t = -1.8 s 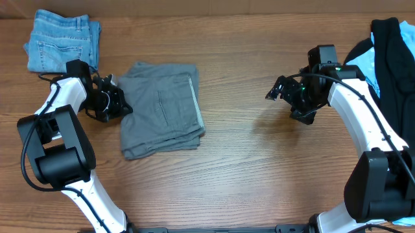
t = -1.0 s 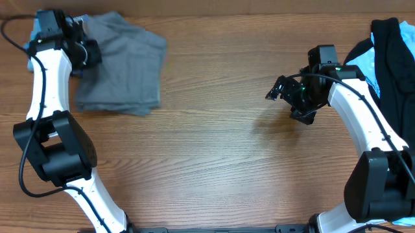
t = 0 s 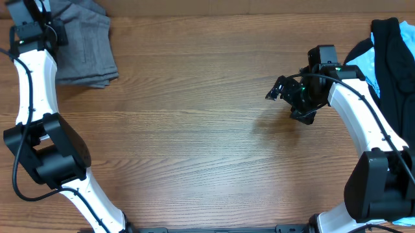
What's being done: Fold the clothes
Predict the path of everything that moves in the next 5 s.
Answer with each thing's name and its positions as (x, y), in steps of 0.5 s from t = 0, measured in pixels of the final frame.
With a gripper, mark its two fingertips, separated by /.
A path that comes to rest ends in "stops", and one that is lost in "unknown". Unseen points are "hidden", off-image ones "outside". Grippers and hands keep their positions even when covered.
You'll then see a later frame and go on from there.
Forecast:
folded grey shorts: (74, 41) (68, 41) (66, 45) stops
robot's left gripper: (46, 28)/(46, 28) (38, 27)/(38, 27) (11, 46)/(44, 41) (35, 47)/(40, 46) (34, 49)/(36, 48) (30, 60)/(36, 58) (35, 51)/(35, 51) (28, 62)/(43, 57) (8, 32)/(46, 22) (73, 36)/(113, 26) (80, 76)/(124, 68)

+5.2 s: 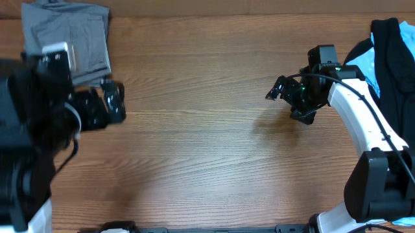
robot's left gripper: (77, 96)/(122, 88) (83, 125)/(126, 113) (86, 121)/(127, 109) (90, 117)/(130, 104) (94, 113)/(133, 100) (98, 111)/(135, 97) stops
robot's right gripper: (267, 98)/(291, 115) (267, 98)/(291, 115) (279, 84)/(305, 100) (314, 115)/(344, 126) (316, 130)/(344, 137) (300, 130)/(325, 133) (297, 133)/(329, 132) (300, 129)/(332, 127) (301, 128)/(334, 126) (297, 131)/(329, 131) (297, 131)/(329, 131)

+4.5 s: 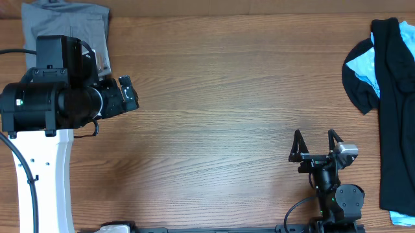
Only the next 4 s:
robot's left gripper: (99, 110)/(136, 96) (99, 110)/(136, 96) (98, 113)/(135, 99) (102, 126)/(139, 119) (109, 129)/(142, 128) (109, 135)/(141, 132) (109, 139)/(140, 135) stops

